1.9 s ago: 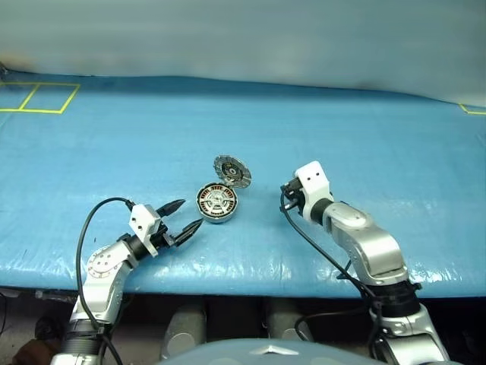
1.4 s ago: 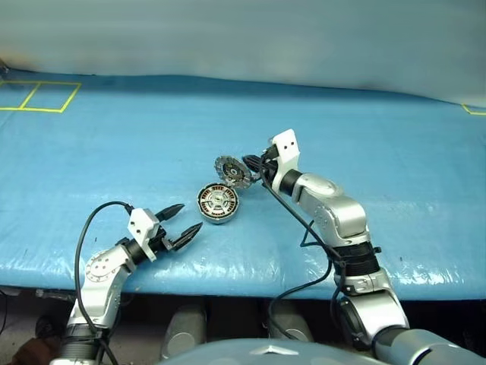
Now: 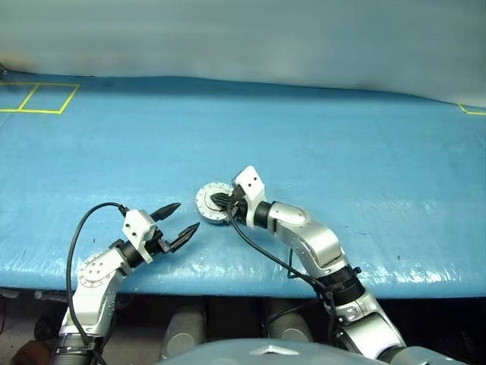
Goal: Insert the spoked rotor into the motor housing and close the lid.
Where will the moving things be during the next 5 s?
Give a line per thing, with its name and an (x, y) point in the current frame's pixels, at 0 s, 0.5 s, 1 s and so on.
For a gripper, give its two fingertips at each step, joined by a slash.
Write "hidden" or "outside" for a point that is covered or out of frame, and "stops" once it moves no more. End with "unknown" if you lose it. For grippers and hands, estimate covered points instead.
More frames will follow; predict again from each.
left gripper: (181, 203)/(200, 223) (182, 203)/(200, 222) (184, 202)/(202, 221) (184, 202)/(203, 221) (184, 203)/(202, 222) (183, 203)/(201, 222) (182, 202)/(201, 221) (182, 203)/(201, 222) (181, 203)/(201, 222) (181, 202)/(201, 221) (195, 199)/(203, 207)
right gripper: (210, 197)/(213, 194) (207, 199)/(214, 191) (204, 199)/(218, 184) (203, 201)/(222, 180) (205, 203)/(221, 185) (204, 202)/(220, 184) (204, 203)/(219, 185) (205, 205)/(220, 186) stops

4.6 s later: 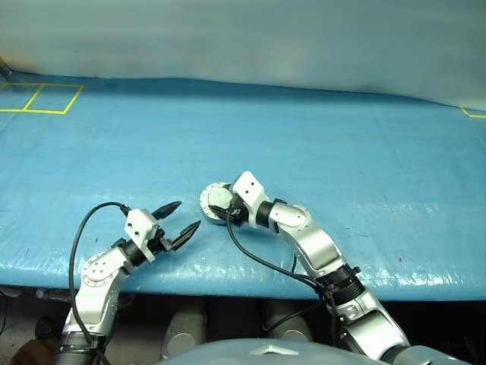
round silver motor housing: (220, 204) (221, 204) (222, 204) (222, 204) (222, 204) (220, 203) (217, 198) (219, 178) (221, 159) (209, 162) (194, 175)
round metal motor lid: (219, 200) (221, 200) (222, 201) (222, 201) (222, 201) (220, 200) (216, 195) (218, 175) (221, 156) (209, 160) (194, 173)
left gripper: (181, 202)/(200, 221) (199, 198)/(203, 204) (204, 200)/(206, 203) (206, 201)/(207, 204) (206, 202)/(208, 205) (205, 203)/(207, 206) (202, 203)/(205, 206) (195, 194)/(203, 195) (188, 184)/(201, 184) (196, 174)/(200, 177) (200, 160)/(197, 170)
right gripper: (208, 205)/(223, 186) (208, 205)/(224, 186) (209, 205)/(225, 186) (214, 187)/(235, 169) (238, 193)/(240, 199) (229, 201)/(233, 207) (228, 199)/(231, 206) (231, 181)/(235, 189) (235, 163)/(238, 172) (225, 167)/(229, 175) (211, 179)/(216, 187)

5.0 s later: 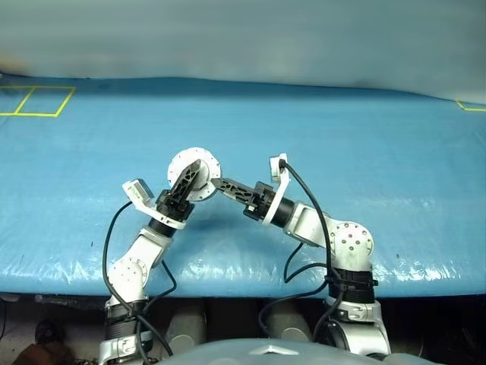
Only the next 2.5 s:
round silver motor housing: (194, 175) (173, 172) (148, 168) (128, 164) (120, 172) hidden
round metal motor lid: (194, 173) (173, 170) (148, 165) (128, 161) (119, 169) hidden
left gripper: (200, 160)/(197, 170) (180, 158)/(178, 167) (152, 153)/(152, 162) (130, 148)/(131, 157) (72, 191)/(96, 177) (128, 147)/(162, 153)
right gripper: (211, 179)/(216, 187) (217, 177)/(222, 185) (226, 173)/(230, 181) (232, 167)/(235, 176) (230, 171)/(234, 179) (241, 169)/(253, 165)

